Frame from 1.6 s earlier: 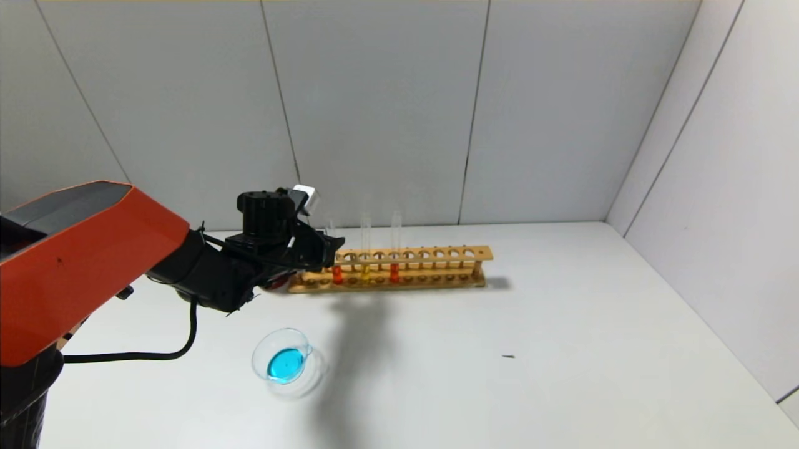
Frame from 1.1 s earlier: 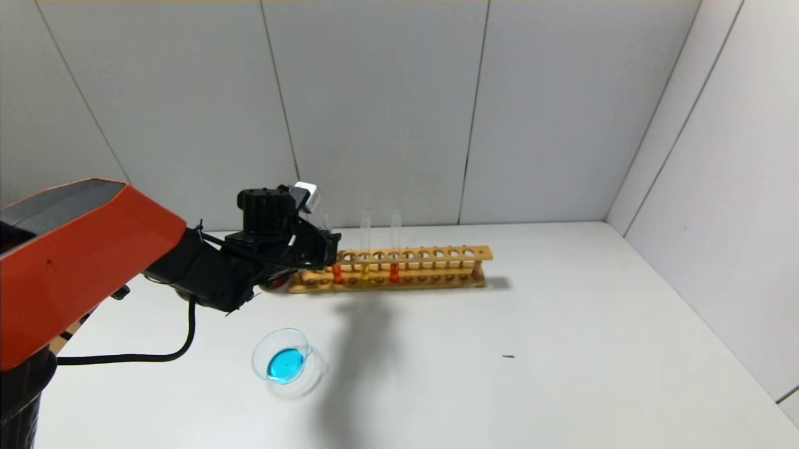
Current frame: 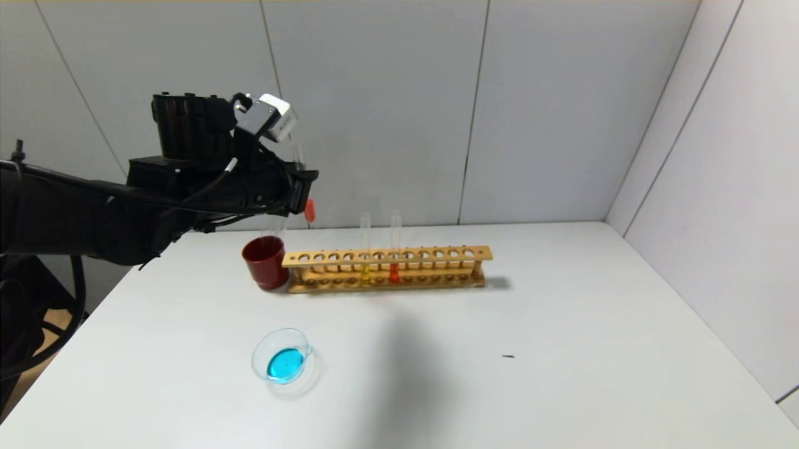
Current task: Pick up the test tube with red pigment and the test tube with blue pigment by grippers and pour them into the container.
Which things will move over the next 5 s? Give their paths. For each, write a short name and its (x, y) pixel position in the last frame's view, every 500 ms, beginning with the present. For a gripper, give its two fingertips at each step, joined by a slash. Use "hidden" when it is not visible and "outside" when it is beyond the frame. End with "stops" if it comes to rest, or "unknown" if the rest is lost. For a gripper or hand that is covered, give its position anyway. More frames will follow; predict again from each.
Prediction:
test tube with red pigment: (303, 183) (288, 205) (270, 224) (266, 241) (263, 257) (253, 270) (250, 277) (245, 288) (247, 288) stops
robot's left gripper: (305, 171)/(313, 175) (288, 194)/(294, 202) (278, 216)/(282, 224) (270, 239)/(272, 248) (270, 252)/(271, 262) (264, 268)/(264, 279) (263, 271)/(263, 281) (260, 287)/(258, 298) stops

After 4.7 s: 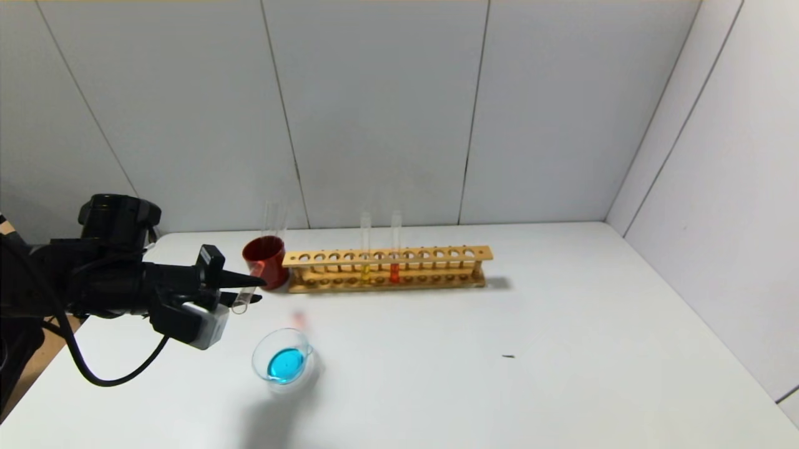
test tube with red pigment: (248, 287) (253, 280) (257, 272) (261, 266) (262, 267) (263, 268) (264, 268) stops
robot's left gripper: (261, 288)/(258, 297) (266, 280)/(263, 289) (271, 282)/(267, 290) (272, 270)/(269, 278) (271, 272)/(268, 279) (271, 272)/(267, 279) (275, 275)/(271, 282) (278, 269)/(274, 276) stops

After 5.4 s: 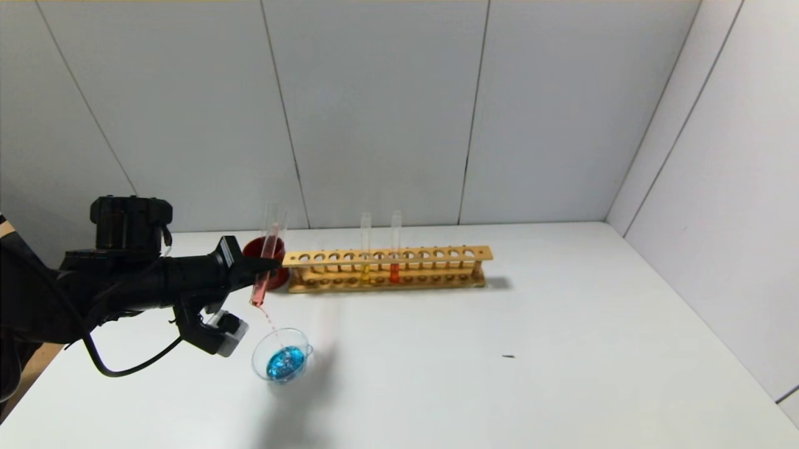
test tube with red pigment: (266, 264) (265, 265) (265, 267) (265, 269) (264, 267) (262, 265) (261, 264) (260, 262) (258, 257) (256, 250) (255, 244)
robot's left gripper: (277, 269)/(273, 275) (276, 271)/(272, 277) (275, 273)/(271, 278) (277, 273)/(273, 279) (275, 268)/(271, 273) (273, 270)/(269, 275) (271, 268)/(267, 273) (271, 268)/(266, 272) (270, 261)/(266, 266) (270, 260)/(265, 264) (267, 252)/(262, 256)

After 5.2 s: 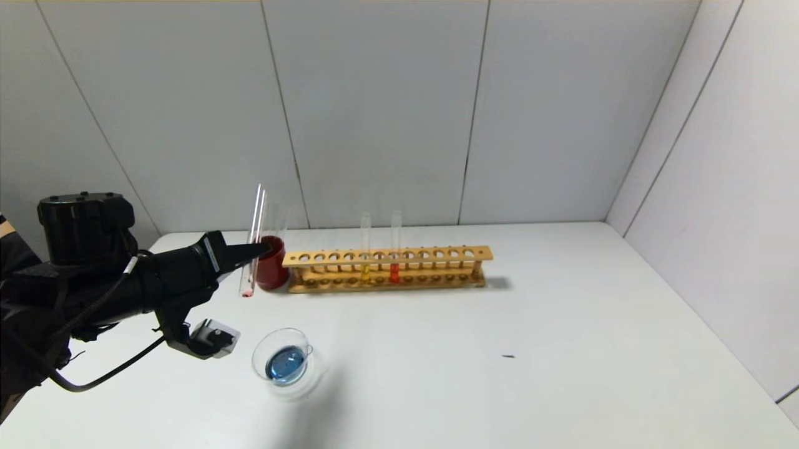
test tube with red pigment: (253, 242) (246, 259) (237, 250) (230, 226) (228, 195) (234, 196) (238, 212) (246, 227) (253, 234) (264, 241) (266, 242)
robot's left gripper: (266, 252)/(262, 256) (260, 268)/(256, 274) (246, 240)/(247, 250) (237, 209)/(244, 218) (235, 180)/(243, 183) (231, 184)/(239, 185) (238, 202)/(245, 202) (244, 215)/(251, 216) (245, 221)/(257, 222) (233, 218)/(272, 221) (196, 170)/(247, 174)

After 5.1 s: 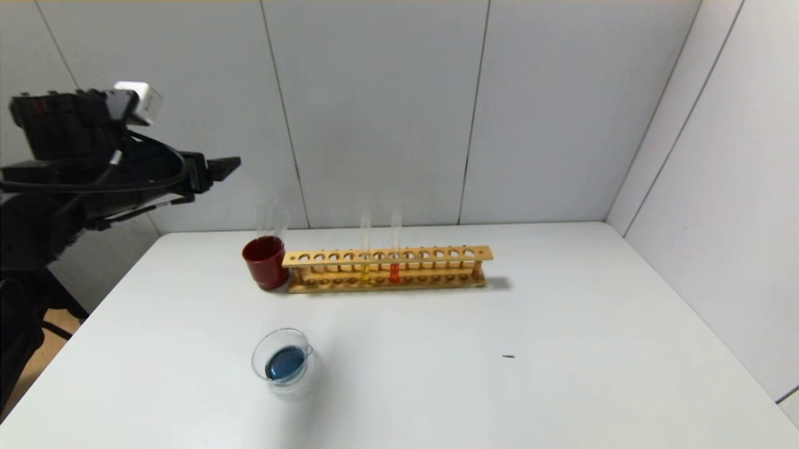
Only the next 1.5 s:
robot's left gripper: (181, 158)/(236, 161) outside/(23, 110) outside outside

